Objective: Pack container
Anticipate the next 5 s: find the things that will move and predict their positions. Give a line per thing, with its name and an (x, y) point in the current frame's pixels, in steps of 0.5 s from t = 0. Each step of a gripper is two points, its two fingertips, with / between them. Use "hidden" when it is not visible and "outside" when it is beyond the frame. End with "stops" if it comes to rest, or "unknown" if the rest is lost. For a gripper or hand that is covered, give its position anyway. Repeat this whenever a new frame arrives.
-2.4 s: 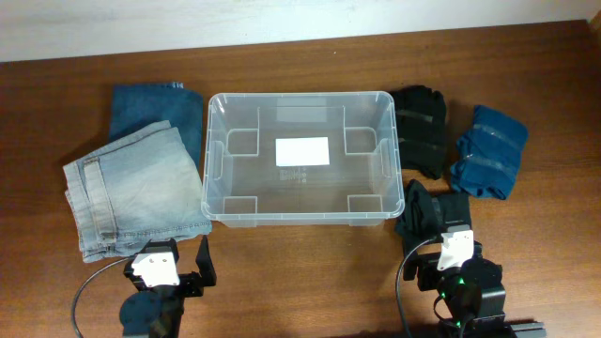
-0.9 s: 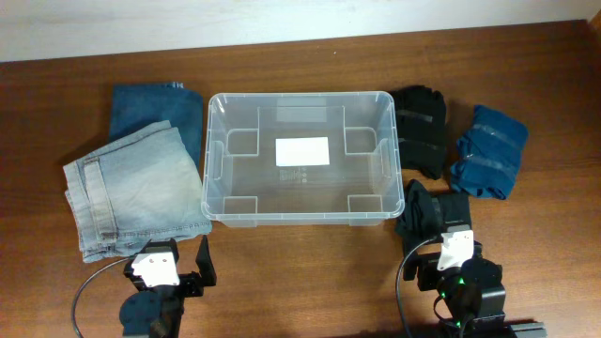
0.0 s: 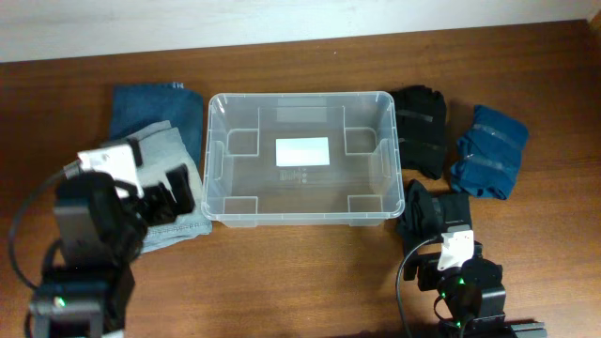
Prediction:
light blue folded jeans: (137, 192) (137, 192) (137, 192) (139, 192) (143, 188) (169, 163) (235, 107) (305, 110) (344, 141) (339, 149) (304, 159)
robot's left gripper: (125, 182)/(180, 171) (56, 253)/(77, 208) (88, 268)/(98, 227) (98, 245)/(107, 209) (124, 222)/(125, 218) (75, 177)/(77, 172) (171, 97)/(176, 94) (307, 102)/(314, 100) (346, 131)/(353, 129) (336, 139)/(343, 137) (262, 143)/(310, 133)

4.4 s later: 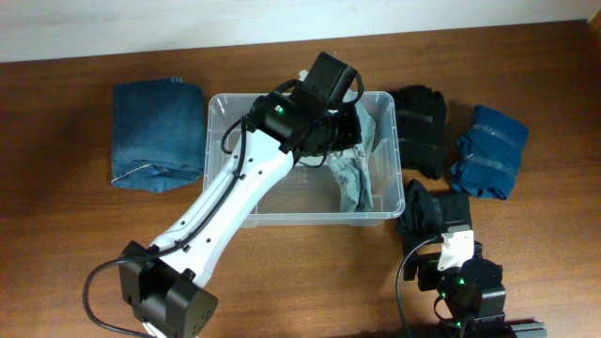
light blue folded jeans: (346, 146) (311, 157) (290, 163) stops
dark blue folded jeans: (158, 135) (158, 135) (158, 135) (158, 135) (158, 135) (163, 128) (165, 127) (199, 123) (258, 112) (318, 101) (335, 122)
robot's left gripper: (346, 135)/(352, 133) (281, 140)/(314, 133) (191, 144)/(239, 129) (62, 162)/(97, 128) (114, 176)/(128, 147) (148, 152)/(150, 143) (150, 150)/(150, 148) (122, 113)/(122, 110) (191, 63)/(194, 64) (315, 97)/(319, 100) (331, 130)/(335, 132)

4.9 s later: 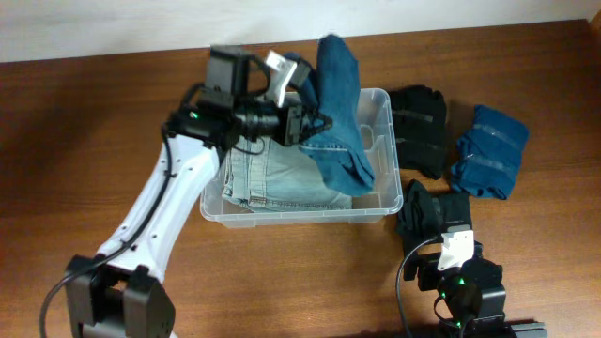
light blue folded jeans: (290, 163) (290, 163) (290, 163) (290, 163) (291, 164) (292, 168) (282, 169) stops
dark blue folded jeans: (334, 120) (336, 130) (332, 140) (316, 148) (340, 144) (342, 157) (323, 167) (314, 172) (314, 174) (312, 175) (306, 177)
clear plastic bin: (300, 157) (300, 157) (300, 157) (300, 157) (301, 158) (302, 161) (293, 165) stops
robot's left gripper: (329, 122)/(333, 124) (327, 148)/(332, 149) (320, 149)/(325, 149) (300, 165)/(305, 165) (344, 151)/(349, 153) (328, 177)/(333, 179) (288, 189)/(293, 188) (272, 189)/(284, 187) (246, 148)/(267, 154) (267, 189)/(282, 196) (262, 179)/(278, 184)

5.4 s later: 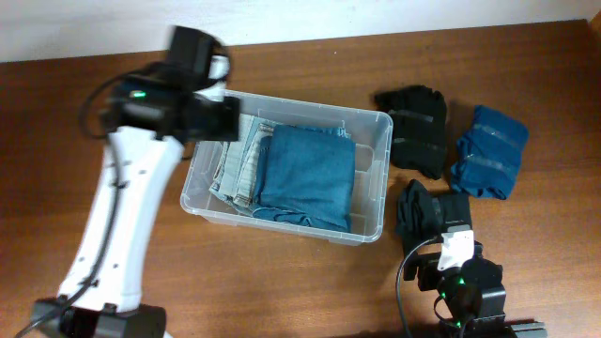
dark blue folded jeans: (304, 177) (304, 177) (304, 172) (304, 165) (303, 158) stops
clear plastic bin: (289, 166) (289, 166) (289, 163) (288, 159) stops
robot's left gripper: (205, 123)/(237, 124) (190, 145)/(218, 146) (211, 154)/(214, 154) (208, 161)/(213, 160) (187, 167)/(208, 163) (120, 128)/(178, 119) (64, 158)/(137, 144) stops
robot's right gripper: (404, 240)/(449, 235) (405, 240)/(449, 235) (404, 240)/(449, 235) (404, 240)/(449, 235) (404, 240)/(449, 235) (412, 234)/(458, 231) (371, 238)/(403, 212) (393, 197)/(433, 190) (438, 121)/(481, 141) (519, 145)/(539, 181) (488, 145)/(497, 160)

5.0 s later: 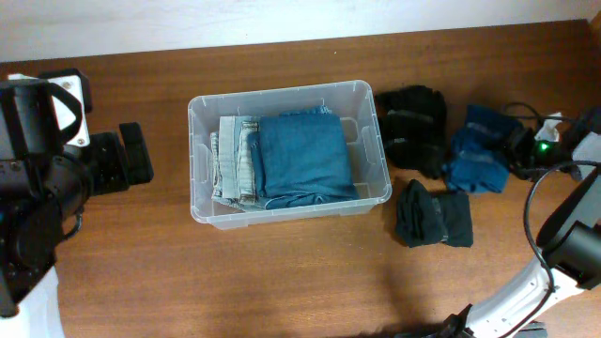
blue taped clothing bundle: (482, 150) (482, 143) (376, 98) (247, 128) (239, 160) stops
robot's right gripper: (487, 146)/(494, 157) (494, 137)/(495, 138) (383, 105)/(385, 105) (253, 137)/(254, 137) (244, 159)/(262, 167) (330, 97)/(371, 106) (436, 110)/(471, 136) (412, 125)/(438, 145) (407, 133)/(430, 151) (402, 127)/(413, 138) (410, 147)/(411, 148)

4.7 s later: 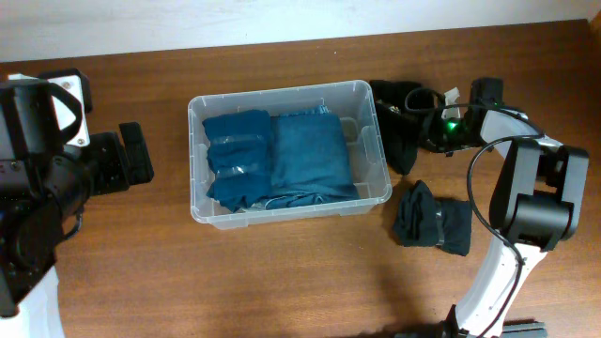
large black taped clothing bundle: (400, 124) (412, 139) (350, 128) (307, 150) (307, 161) stops
small black taped clothing bundle: (432, 221) (432, 221) (432, 221) (432, 221) (432, 221) (432, 221) (432, 221) (431, 217) (430, 213) (429, 208) (426, 199)
robot's right gripper: (405, 136)/(407, 138) (416, 123)/(417, 123) (347, 124)/(347, 124) (294, 145)/(297, 144) (318, 180)/(336, 177) (370, 147)/(414, 155) (434, 196)/(467, 228) (418, 212)/(443, 239) (422, 202)/(444, 226) (417, 203)/(438, 238) (429, 207)/(433, 214)

